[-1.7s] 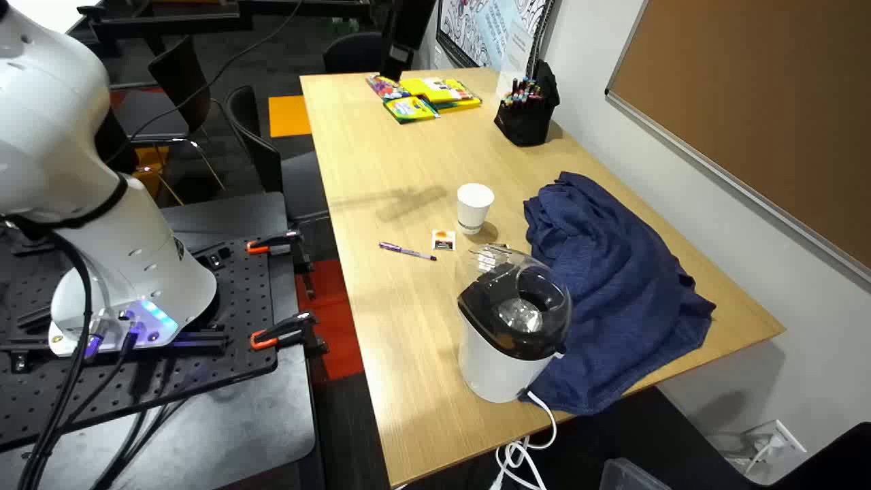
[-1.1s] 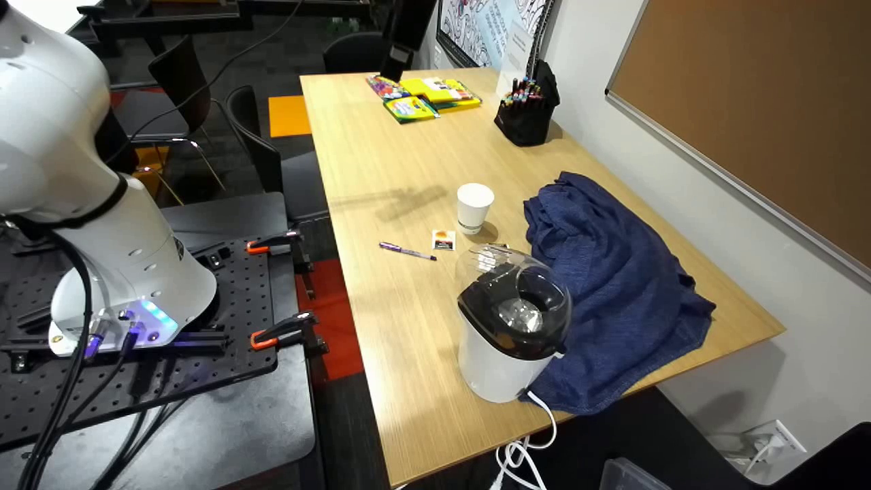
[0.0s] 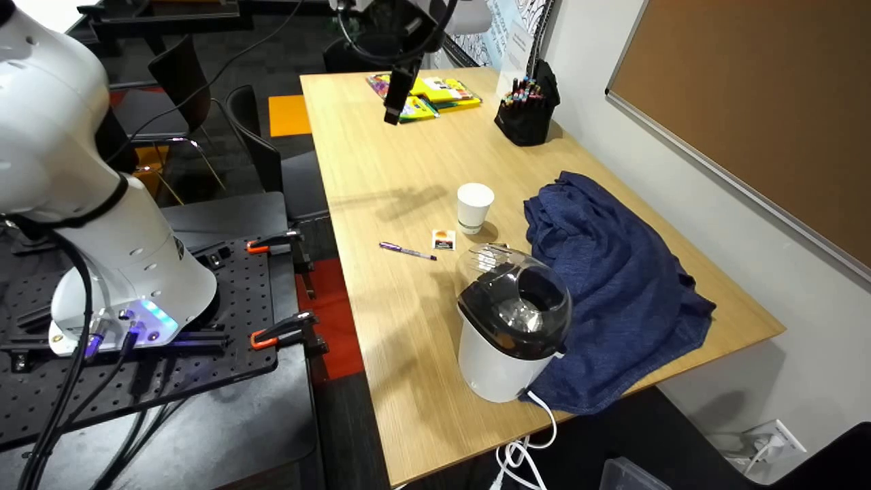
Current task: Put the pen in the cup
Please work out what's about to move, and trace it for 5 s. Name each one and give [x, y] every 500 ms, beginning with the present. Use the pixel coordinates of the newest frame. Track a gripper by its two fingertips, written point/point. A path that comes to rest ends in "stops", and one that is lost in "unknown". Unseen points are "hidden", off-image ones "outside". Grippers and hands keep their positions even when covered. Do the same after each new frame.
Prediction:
gripper: [393, 122]/[403, 90] [408, 149]/[420, 119] [410, 182]/[424, 154] [411, 204]/[423, 177] [414, 205]/[426, 178] [406, 217]/[418, 192] [393, 232]/[409, 208] [406, 245]/[419, 219] [417, 252]/[426, 231] [418, 257]/[425, 240] [420, 256]/[422, 250]

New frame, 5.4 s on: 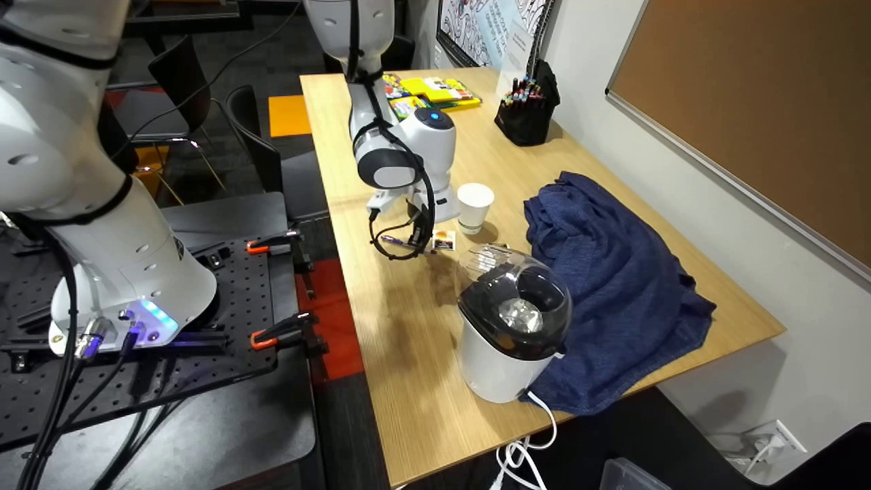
purple pen: [410, 245] [422, 231] [442, 219] [448, 198] [455, 177] [459, 176] [464, 176] [469, 160] [472, 122] [477, 103] [478, 125]
gripper: [421, 252]/[422, 249] [435, 236]/[436, 234] [459, 221]/[459, 218] [472, 191]/[472, 189] [474, 175]/[472, 172] [484, 170]/[481, 168] [485, 168]/[481, 166] [498, 154]/[494, 152] [487, 112]/[482, 110] [489, 81]/[484, 80] [488, 103]/[483, 102]

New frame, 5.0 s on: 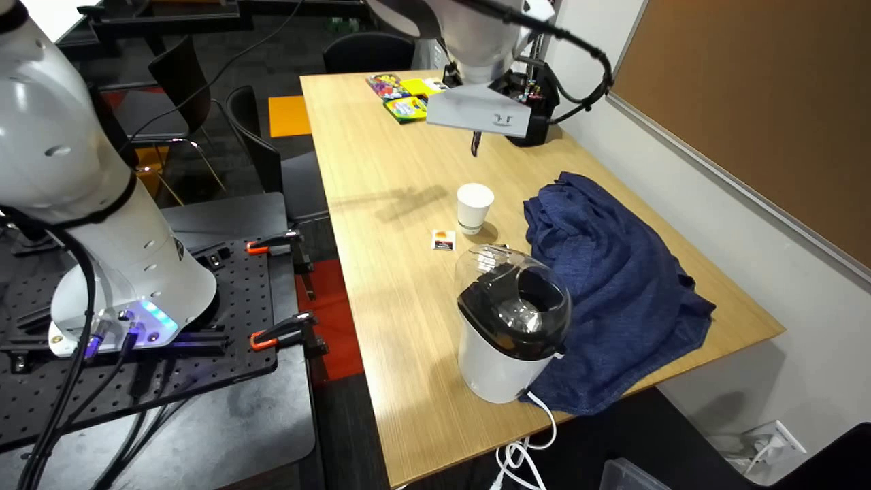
purple pen: [478, 125] [465, 139] [457, 135] [451, 126] [453, 129] [455, 132] [458, 142] [462, 153] [465, 162] [471, 174] [472, 185]
gripper: [488, 103]/[483, 102] [477, 122]/[472, 121] [467, 115]/[462, 115] [451, 104]/[447, 104] [447, 104]/[442, 104] [453, 110]/[449, 110] [459, 121]/[454, 122] [462, 134]/[458, 135] [466, 142]/[462, 143] [473, 152]/[469, 152] [474, 163]/[471, 163]

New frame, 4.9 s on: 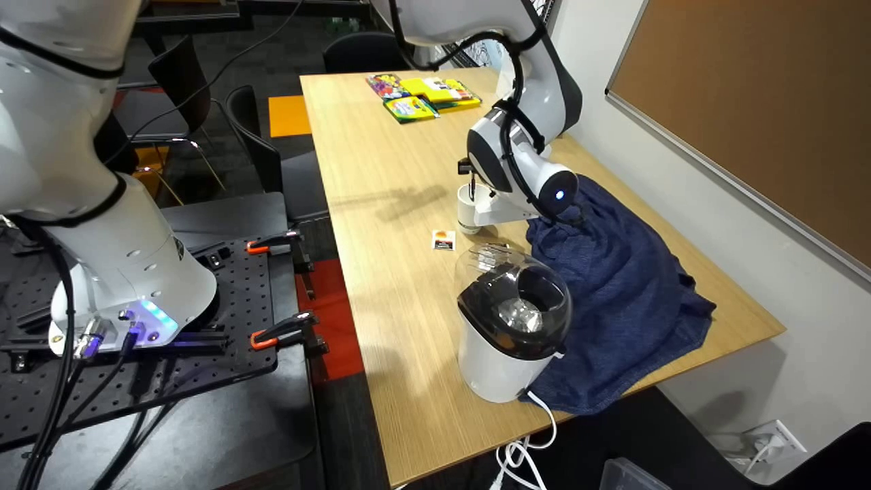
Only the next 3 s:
purple pen: [472, 184] [472, 192] [472, 197] stops
gripper: [474, 162]/[471, 162] [474, 169]/[470, 170] [474, 174]/[470, 174] [484, 174]/[464, 175] [495, 162]/[460, 166] [496, 127]/[459, 136] [484, 61]/[445, 78]

